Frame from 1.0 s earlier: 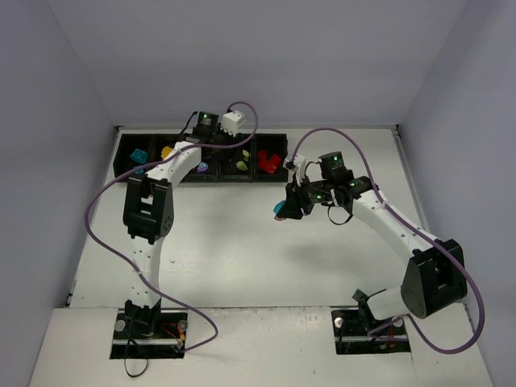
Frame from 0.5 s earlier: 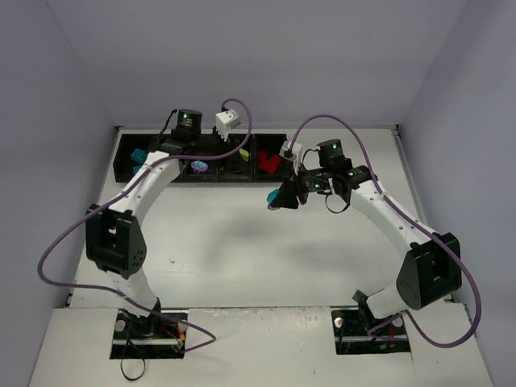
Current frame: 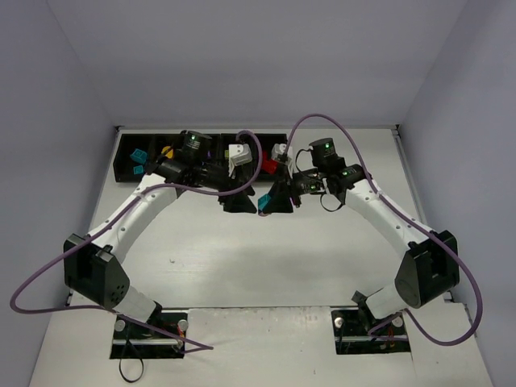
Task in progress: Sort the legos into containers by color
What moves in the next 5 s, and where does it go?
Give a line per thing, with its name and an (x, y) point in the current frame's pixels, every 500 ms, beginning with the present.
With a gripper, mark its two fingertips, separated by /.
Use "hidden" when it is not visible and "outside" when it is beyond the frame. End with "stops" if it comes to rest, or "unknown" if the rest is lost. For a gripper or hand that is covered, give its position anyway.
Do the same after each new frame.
teal lego brick: (264, 202) (260, 204) (260, 205) (261, 207) (261, 207) (253, 198) (191, 163) (141, 158) (141, 160) hidden (141, 160)
purple lego brick: (266, 210) (262, 214) (262, 214) (263, 216) (262, 215) (267, 216) (271, 215) (271, 211) (269, 206) (240, 171) (213, 156)
robot's left gripper: (258, 197)/(259, 210) (261, 201)/(262, 213) (261, 209)/(261, 214) (261, 210)/(261, 214) (261, 210)/(261, 214) (253, 200)/(253, 204) (172, 160)/(177, 161) (134, 152)/(139, 150) (130, 154)/(143, 151) (130, 160)/(148, 155) (143, 199)/(162, 195)
robot's right gripper: (262, 210)/(262, 205) (257, 215)/(257, 209) (257, 215)/(257, 210) (258, 218)/(258, 209) (261, 219)/(260, 211) (265, 221)/(266, 216) (270, 219)/(271, 214) (270, 215)/(272, 210) (268, 209)/(271, 204) (237, 174)/(240, 170) (212, 161)/(216, 156)

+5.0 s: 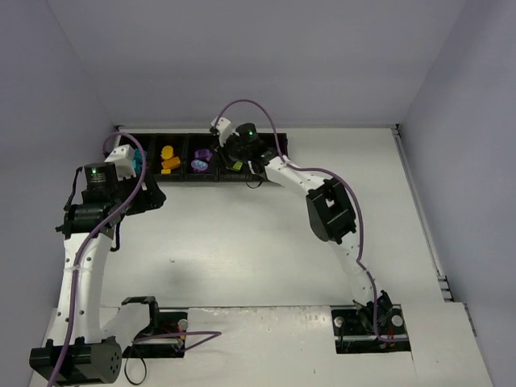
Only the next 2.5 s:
robot's left gripper: (145, 202)/(164, 198) (151, 212)/(170, 208) (147, 210)/(167, 205) (124, 191)/(151, 185) (109, 181)/(138, 174) (114, 194)/(141, 186)
robot's right gripper: (208, 161)/(212, 156) (189, 155)/(202, 140) (212, 143)/(233, 127) (319, 119)/(351, 115) (350, 159)/(383, 161) (347, 161)/(380, 163)

